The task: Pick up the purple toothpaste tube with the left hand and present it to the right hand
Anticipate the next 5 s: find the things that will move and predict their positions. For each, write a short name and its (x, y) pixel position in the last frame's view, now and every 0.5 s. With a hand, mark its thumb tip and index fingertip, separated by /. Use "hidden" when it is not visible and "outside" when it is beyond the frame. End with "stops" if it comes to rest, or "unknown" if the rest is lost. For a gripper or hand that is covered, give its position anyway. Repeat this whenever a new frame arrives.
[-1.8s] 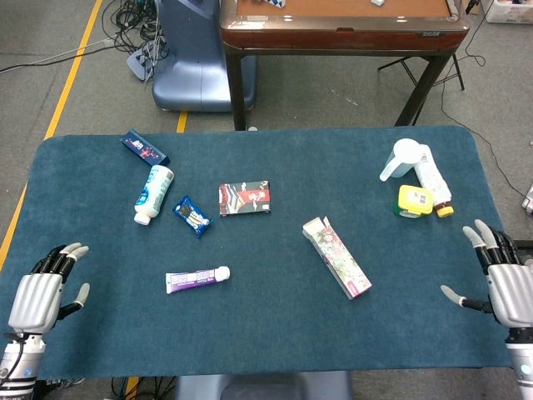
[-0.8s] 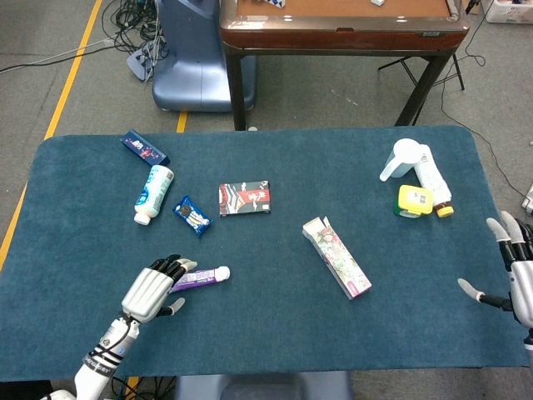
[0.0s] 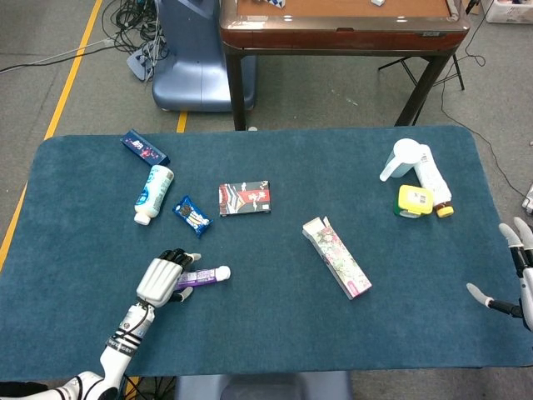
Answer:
purple toothpaste tube: (198, 278) (196, 273) (196, 273) (198, 273) (194, 266) (207, 257) (225, 253) (230, 247) stops
left robot hand: (192, 288)/(200, 256) (187, 281)/(195, 252) (190, 282)/(198, 259) (192, 279)/(198, 263) (188, 270)/(193, 258) (202, 261)/(208, 249) (217, 256)/(225, 245) (223, 251)/(230, 239) (223, 249)/(230, 237) (221, 246)/(228, 235) (219, 246)/(227, 236)
right robot hand: (467, 285)/(501, 225) (470, 285)/(504, 226) (471, 287)/(506, 228) (474, 290)/(509, 230) (464, 287)/(495, 227) (404, 284)/(417, 216) (322, 286)/(313, 219) (270, 284)/(260, 227) (263, 284)/(254, 231) (264, 285)/(256, 235) (258, 285)/(256, 240)

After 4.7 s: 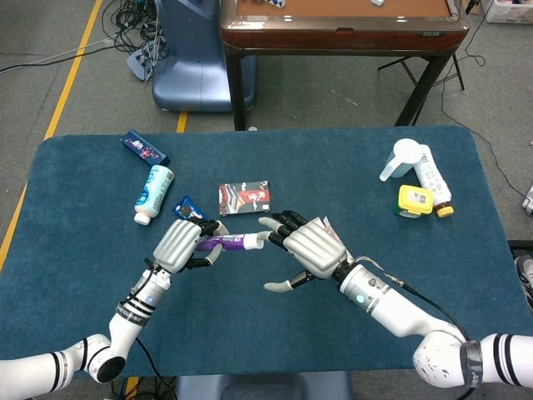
right robot hand: (265, 287)/(258, 238) (254, 284)/(255, 241) (245, 284)/(238, 225) (238, 277)/(224, 205) (228, 268)/(217, 196) (218, 259)/(208, 189) (198, 252)/(189, 181) (189, 247)/(182, 177) (184, 245)/(178, 175) (181, 248)/(174, 179) (179, 249)/(172, 179)

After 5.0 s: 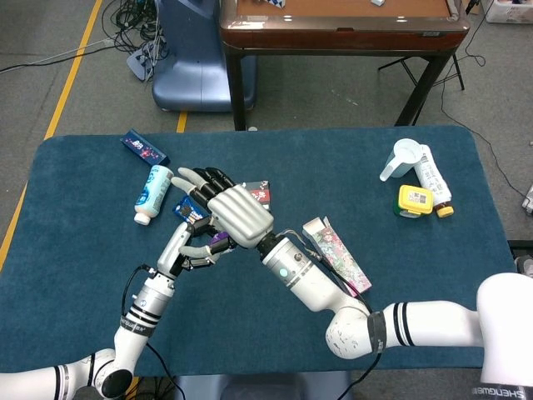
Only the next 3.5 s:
purple toothpaste tube: (223, 237) (222, 237) (222, 237) (223, 248) (214, 255) (202, 261) (195, 266) (195, 266)
left robot hand: (220, 247)/(224, 229) (220, 247)/(223, 229) (220, 247)/(223, 230) (219, 249)/(229, 235) (207, 254)/(215, 245) (197, 261)/(202, 252) (180, 265)/(196, 233) (132, 242)/(137, 208)
right robot hand: (179, 249)/(172, 179) (177, 252)/(168, 181) (175, 254)/(165, 182) (184, 248)/(174, 172) (237, 235)/(232, 161) (292, 231)/(291, 162) (326, 224)/(333, 155) (382, 233)/(397, 168)

